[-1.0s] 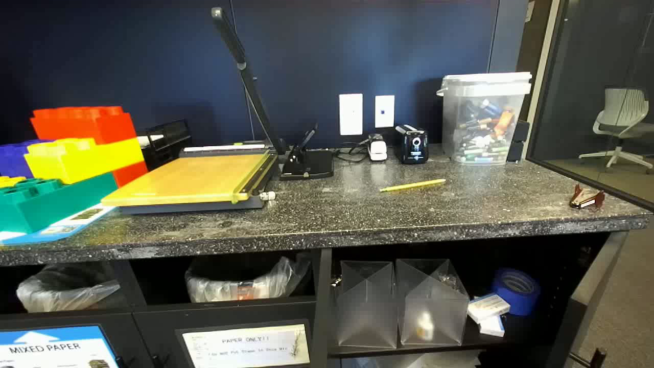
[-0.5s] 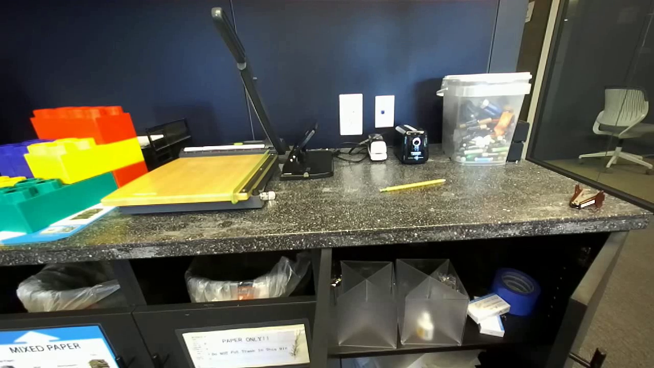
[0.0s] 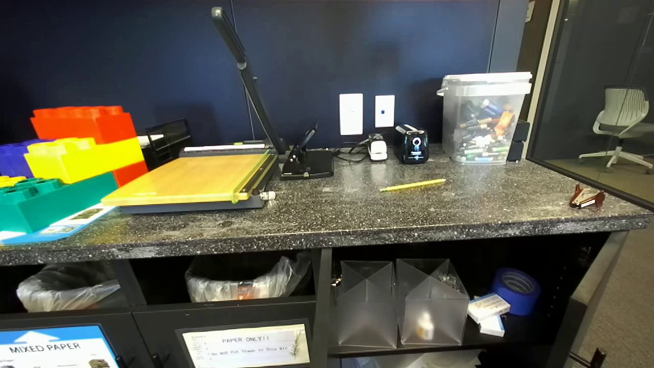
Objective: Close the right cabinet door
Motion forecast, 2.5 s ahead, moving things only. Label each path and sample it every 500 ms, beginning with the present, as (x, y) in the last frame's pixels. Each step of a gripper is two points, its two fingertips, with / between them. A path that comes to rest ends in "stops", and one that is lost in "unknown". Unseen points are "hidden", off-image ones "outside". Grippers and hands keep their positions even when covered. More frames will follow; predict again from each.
black cabinet door with handle: (586, 319) (586, 319) (577, 320) (563, 318) (547, 314) (530, 309)
black robot gripper: outside outside (601, 332)/(641, 311) (588, 321)/(629, 301) (567, 303)/(609, 286) (545, 284)/(590, 270)

